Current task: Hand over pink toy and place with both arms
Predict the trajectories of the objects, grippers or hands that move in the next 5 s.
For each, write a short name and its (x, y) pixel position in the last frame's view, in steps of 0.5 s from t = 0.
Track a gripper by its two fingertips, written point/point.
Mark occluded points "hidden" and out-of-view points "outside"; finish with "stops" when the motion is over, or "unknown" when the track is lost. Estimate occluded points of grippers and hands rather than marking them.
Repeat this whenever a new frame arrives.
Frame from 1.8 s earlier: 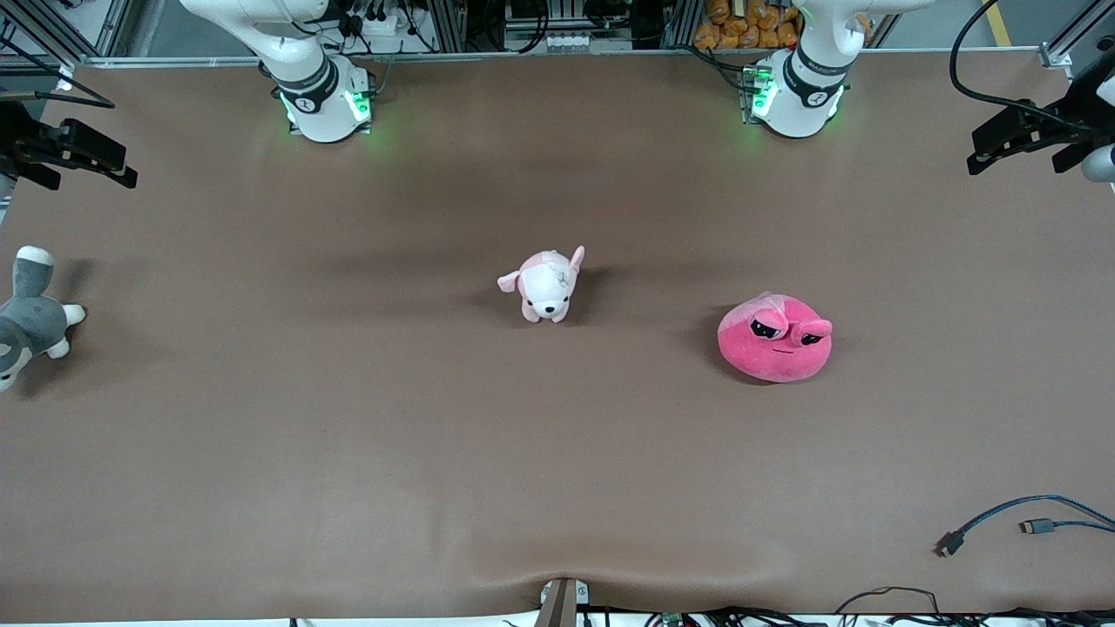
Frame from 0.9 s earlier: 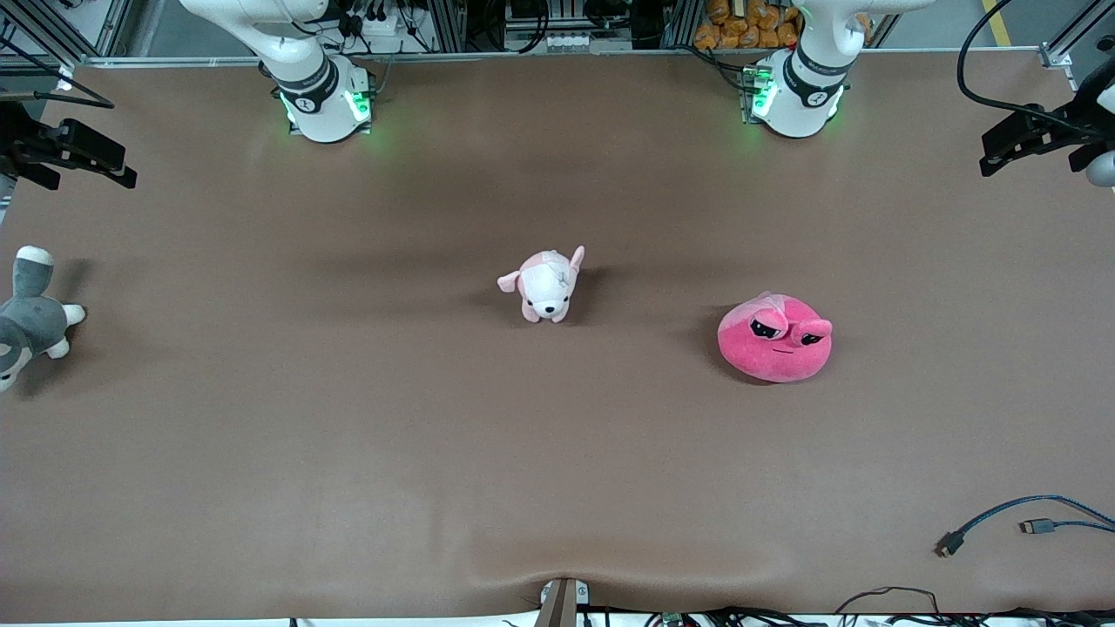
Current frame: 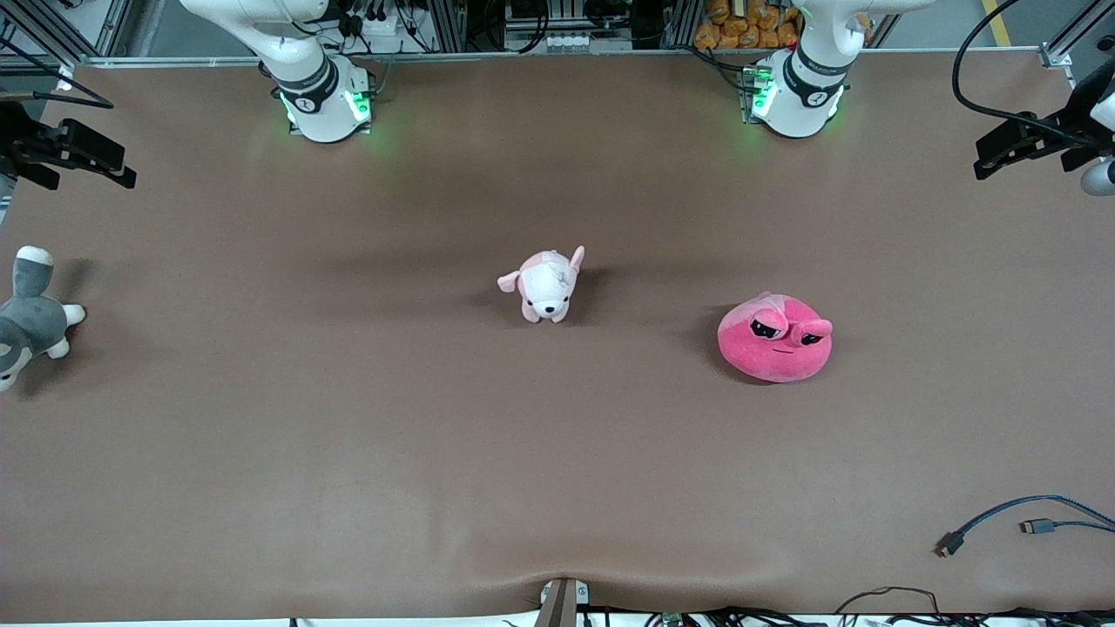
robot's left gripper: (983, 176)/(1065, 166) (963, 201)/(1034, 178) (935, 229)/(993, 197) (910, 251)/(957, 215) (882, 266)/(917, 223) (856, 289)/(870, 237) (834, 320)/(837, 267) (823, 337)/(824, 285) (820, 341)/(820, 296) (814, 329)/(814, 320) (810, 323)/(811, 316)

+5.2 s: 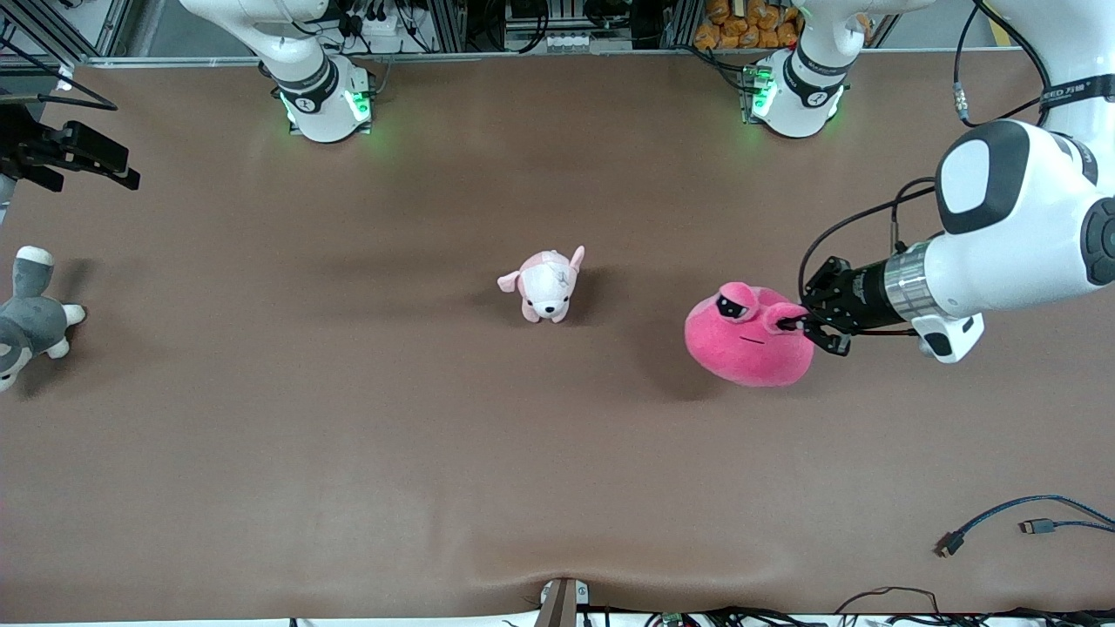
bright pink round plush toy: (749, 334) (688, 324) (610, 309) (536, 306) (490, 305) (460, 304) (452, 301) (444, 299) (444, 295) (434, 296) (399, 302)
robot's left gripper: (788, 318)/(788, 311) (719, 297)/(718, 289) (633, 279)/(631, 271) (559, 275)/(556, 266) (503, 276)/(499, 269) (470, 265)/(467, 258) (450, 258)/(446, 251) (450, 260)/(447, 253) (450, 260)/(447, 253) (451, 263)/(447, 255) (511, 287)/(492, 238)
robot's right gripper: (64, 185)/(135, 182) (61, 184)/(132, 181) (110, 238)/(176, 235) (192, 272)/(251, 288) (258, 262)/(293, 307) (305, 256)/(313, 318) (372, 247)/(370, 314) (385, 233)/(384, 300) (405, 247)/(409, 298) (403, 270)/(404, 284) (380, 279)/(380, 289)

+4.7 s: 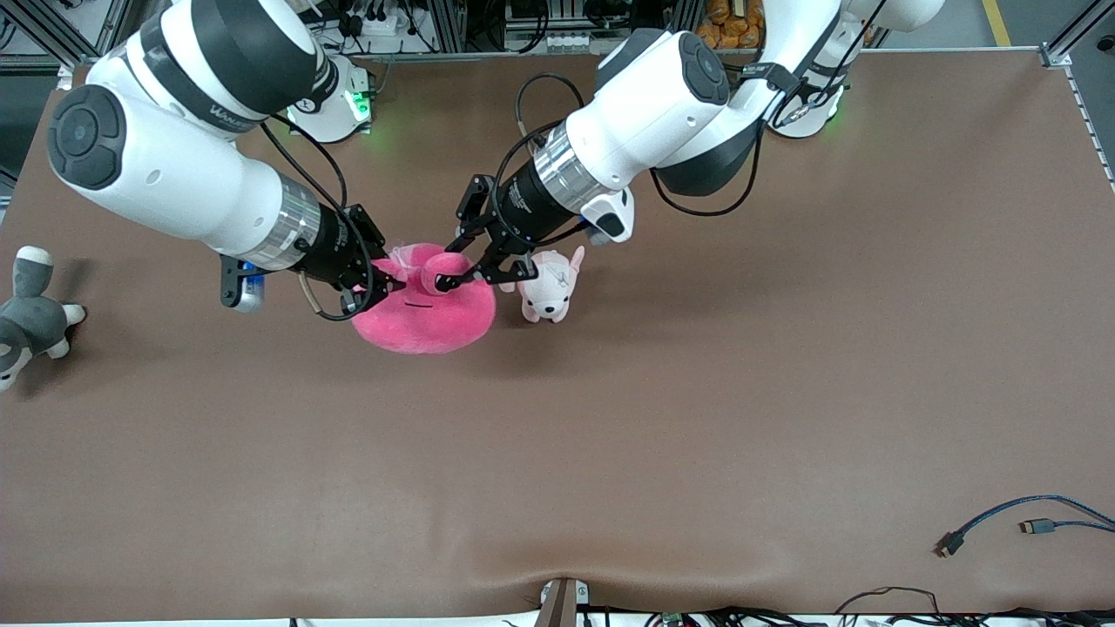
bright pink round plush toy: (423, 300) (378, 305) (319, 309) (266, 315) (248, 329) (247, 331) (253, 343) stops
robot's left gripper: (461, 276)/(450, 251) (577, 284)/(565, 222) (737, 303)/(763, 247) (838, 291)/(896, 256) (926, 265)/(998, 243) (925, 249)/(998, 231) (922, 211)/(996, 199) (923, 205)/(998, 195) (925, 204)/(1000, 194) (928, 203)/(1004, 192) (943, 191)/(1020, 179)
robot's right gripper: (399, 274)/(400, 284) (345, 281)/(347, 291) (236, 278)/(239, 287) (229, 304)/(232, 313) (204, 318)/(207, 326) (204, 321)/(206, 329) (211, 333)/(213, 341) (209, 337)/(213, 350) (189, 322)/(205, 365) (172, 324)/(190, 369) (120, 326)/(147, 361)

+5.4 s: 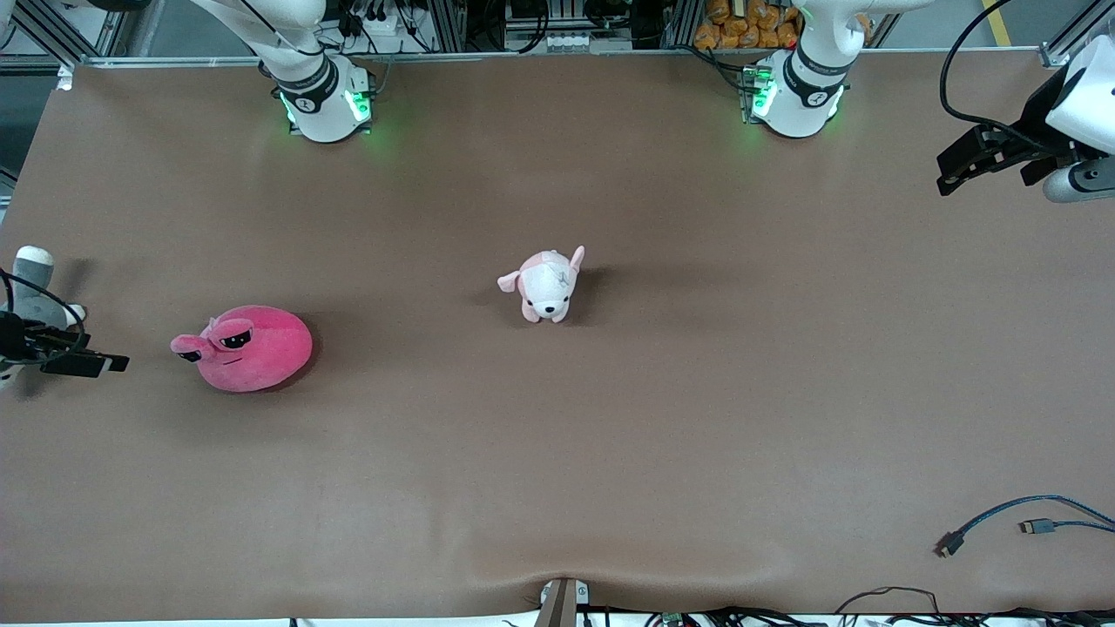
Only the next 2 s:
robot's right gripper: (87, 342)/(124, 364) (74, 331)/(128, 340) (65, 264)/(136, 264) (46, 212)/(117, 211) (50, 210)/(120, 213)

